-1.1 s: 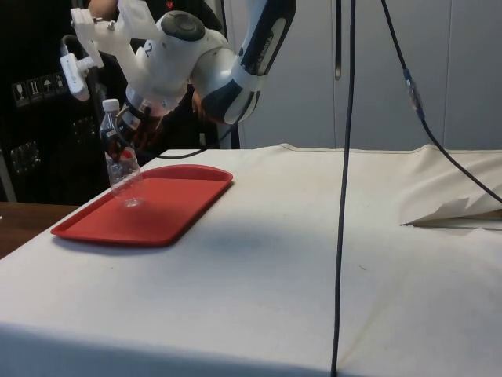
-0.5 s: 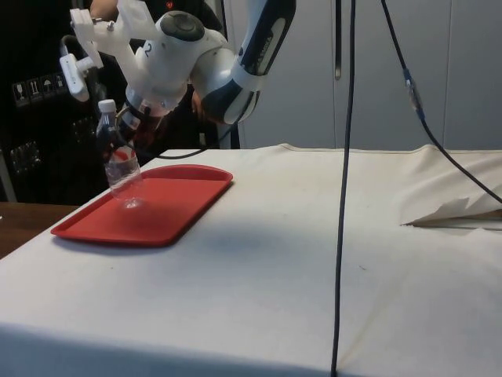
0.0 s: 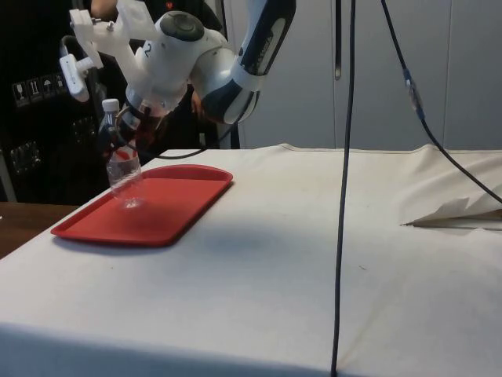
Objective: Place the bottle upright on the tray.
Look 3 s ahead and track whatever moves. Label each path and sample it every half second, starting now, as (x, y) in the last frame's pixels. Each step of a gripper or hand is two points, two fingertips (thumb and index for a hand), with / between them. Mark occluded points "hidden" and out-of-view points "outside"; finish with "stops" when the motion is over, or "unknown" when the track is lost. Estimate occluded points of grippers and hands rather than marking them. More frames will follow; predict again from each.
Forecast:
robot gripper: (101, 153)/(139, 155) (98, 144)/(137, 145) (96, 131)/(136, 132) (94, 119)/(135, 119) (95, 103)/(138, 103) (97, 90)/(140, 89) (100, 83)/(144, 81)
human hand: (196, 115)/(202, 123) (195, 114)/(202, 123) (195, 112)/(202, 121) (195, 110)/(202, 120) (190, 108)/(196, 118) (169, 93)/(174, 104) outside

